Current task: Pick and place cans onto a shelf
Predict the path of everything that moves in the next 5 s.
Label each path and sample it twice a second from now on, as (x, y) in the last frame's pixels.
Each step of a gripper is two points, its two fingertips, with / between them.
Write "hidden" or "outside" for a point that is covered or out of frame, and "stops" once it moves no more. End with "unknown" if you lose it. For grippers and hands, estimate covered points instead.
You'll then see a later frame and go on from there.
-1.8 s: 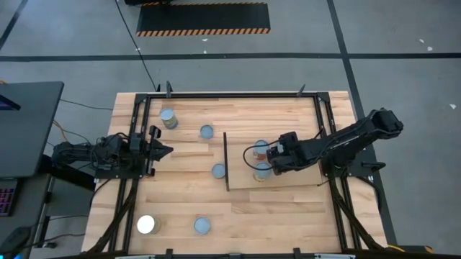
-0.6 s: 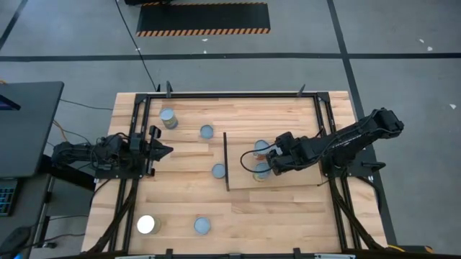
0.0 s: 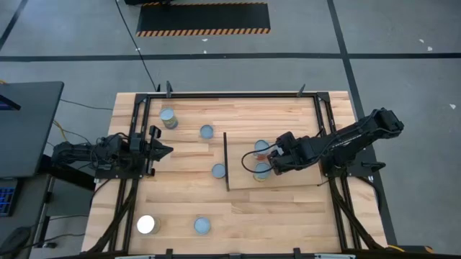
robot's left gripper: (173, 149)/(173, 150) (173, 149)/(173, 150) (173, 149)/(173, 150) (173, 149)/(173, 150) (166, 146)/(166, 146) (177, 162)/(177, 163) (212, 192)/(212, 192) (196, 232)/(197, 233) (195, 229)/(198, 242) (194, 218)/(195, 235) (209, 217)/(208, 235)
robot's right gripper: (275, 151)/(289, 144) (272, 149)/(285, 139) (254, 156)/(262, 139) (249, 180)/(246, 160) (271, 179)/(269, 162) (278, 185)/(274, 168) (279, 184)/(276, 166) (278, 182)/(275, 165) (277, 183)/(276, 165) (278, 186)/(275, 169) (281, 189)/(276, 171)

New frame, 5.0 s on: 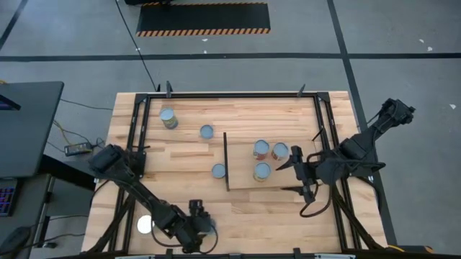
can with yellow label and grey lid: (207, 226) (237, 213) (245, 219) (241, 224) (243, 229) (244, 233) (242, 228) (235, 221) (218, 211) (210, 204) (210, 204)
robot's left gripper: (209, 217)/(208, 235) (239, 205)/(237, 219) (247, 212)/(242, 226) (242, 217)/(239, 233) (246, 221)/(240, 236) (248, 225)/(239, 239) (245, 221)/(238, 236) (239, 220)/(242, 234) (205, 205)/(216, 212) (203, 199)/(216, 210) (198, 203)/(206, 219)
robot's right gripper: (281, 189)/(276, 171) (284, 195)/(279, 176) (278, 204)/(273, 186) (272, 223)/(266, 205) (268, 228)/(262, 211) (266, 228)/(259, 213) (264, 226)/(258, 211) stops

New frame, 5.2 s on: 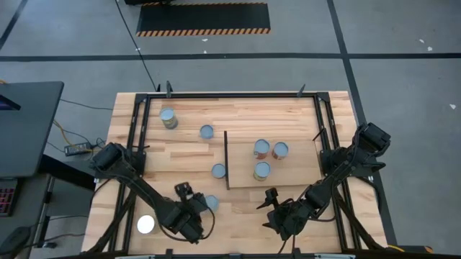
can with yellow label and grey lid: (211, 204) (228, 212) (238, 217) (240, 218) (244, 219) (243, 219) (243, 218) (260, 214) (281, 199) (285, 179) (282, 173)
robot's left gripper: (194, 194)/(199, 211) (219, 202)/(220, 215) (229, 216)/(228, 225) (227, 216)/(228, 224) (235, 215)/(235, 224) (236, 215)/(237, 223) (237, 213)/(237, 222) (234, 214)/(234, 223) (235, 216)/(235, 225) (237, 217)/(237, 226) (234, 224)/(235, 233)
robot's right gripper: (263, 224)/(257, 208) (263, 225)/(258, 209) (254, 222)/(250, 205) (245, 227)/(237, 206) (251, 229)/(241, 211) (249, 230)/(239, 212) (248, 228)/(239, 213) (257, 227)/(249, 213) (286, 204)/(282, 187) (285, 185)/(280, 169) (281, 180)/(277, 164)

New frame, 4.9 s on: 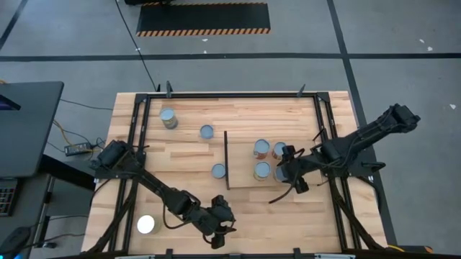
short can with grey lid: (219, 170) (219, 170) (219, 170) (218, 170) (218, 171) (219, 172) (224, 168) (234, 160) (243, 151) (244, 146) (244, 146)
robot's left gripper: (235, 223)/(236, 231) (234, 225)/(234, 233) (209, 187)/(212, 195) (210, 167)/(215, 180) (215, 164)/(218, 179) (220, 166)/(222, 181) (214, 181)/(215, 195) (227, 189)/(225, 207) (245, 148)/(246, 164) (243, 134)/(244, 147) (245, 139)/(246, 151)
robot's right gripper: (282, 181)/(277, 166) (281, 180)/(277, 163) (283, 183)/(278, 165) (296, 202)/(289, 183) (296, 203)/(290, 183) (295, 203)/(291, 184) (291, 199)/(287, 179) (287, 201)/(282, 181) stops

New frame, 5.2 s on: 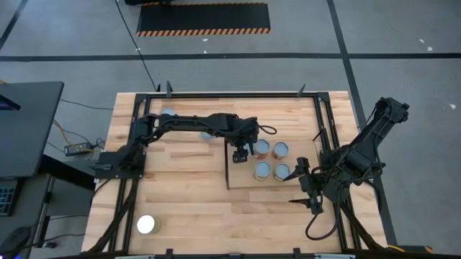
robot's left gripper: (245, 141)/(246, 153) (242, 145)/(242, 158) (241, 146)/(241, 159) (241, 146)/(241, 159) (241, 146)/(241, 159) (241, 144)/(241, 160) (240, 144)/(241, 159) (241, 142)/(241, 158) (259, 141)/(258, 158) (266, 149)/(266, 153) (263, 146)/(263, 146)

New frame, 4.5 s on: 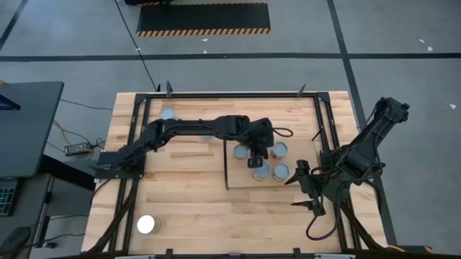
robot's left gripper: (266, 149)/(266, 153) (263, 146)/(263, 146) (260, 146)/(260, 146) (259, 146)/(259, 146) (259, 145)/(260, 148) (246, 155)/(246, 155) (247, 145)/(247, 145) (251, 145)/(251, 145) (243, 166)/(243, 166) (248, 165)/(248, 165) (255, 163)/(255, 164)

